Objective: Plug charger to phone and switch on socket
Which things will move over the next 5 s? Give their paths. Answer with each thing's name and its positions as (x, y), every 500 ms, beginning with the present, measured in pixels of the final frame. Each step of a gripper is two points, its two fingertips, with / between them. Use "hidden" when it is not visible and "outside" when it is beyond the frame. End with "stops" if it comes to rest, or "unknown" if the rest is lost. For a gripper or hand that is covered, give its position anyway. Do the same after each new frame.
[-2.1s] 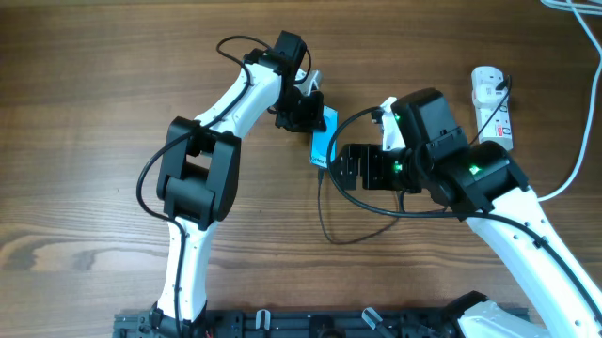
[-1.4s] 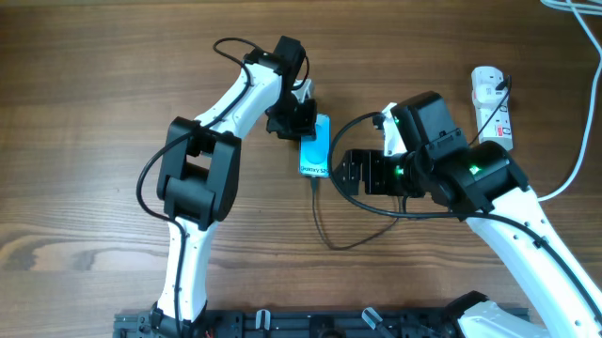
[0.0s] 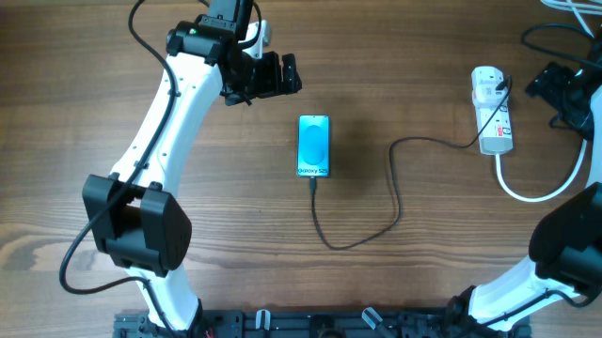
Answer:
robot's right gripper: (538, 94)/(580, 124) (517, 113)/(554, 140) (510, 110)/(545, 136) (507, 106)/(541, 131) (507, 109)/(540, 135) (497, 113)/(528, 139) (522, 126)/(562, 160) (488, 172)/(535, 201) (494, 192)/(539, 221) (489, 195)/(534, 224) (469, 184)/(517, 200)

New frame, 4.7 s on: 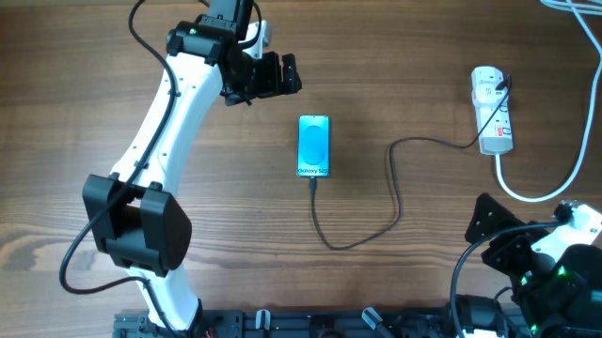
robot's left gripper: (256, 95)/(299, 87) (256, 95)/(299, 87) (256, 95)/(299, 87) (256, 95)/(299, 87) (256, 95)/(299, 87) (256, 95)/(299, 87) (256, 95)/(299, 87) (256, 95)/(299, 87) (256, 95)/(299, 87) (249, 107)/(293, 98) (223, 122)/(274, 121)
robot's right gripper: (482, 196)/(528, 222) (452, 182)/(501, 189) (439, 174)/(490, 171) (433, 172)/(483, 169) stops

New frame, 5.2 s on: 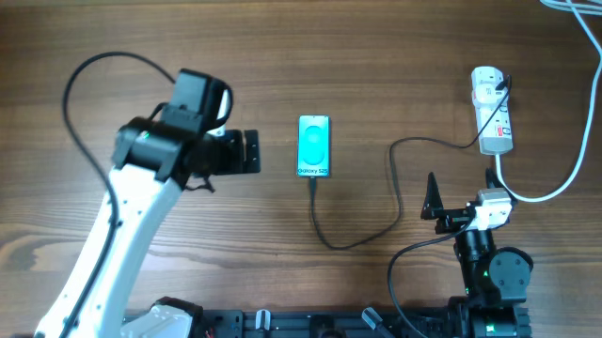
robot's left gripper: (203, 158)/(254, 155) (189, 174)/(237, 169) (190, 179)/(236, 179) (169, 175)/(215, 173) (159, 182)/(207, 178) stops

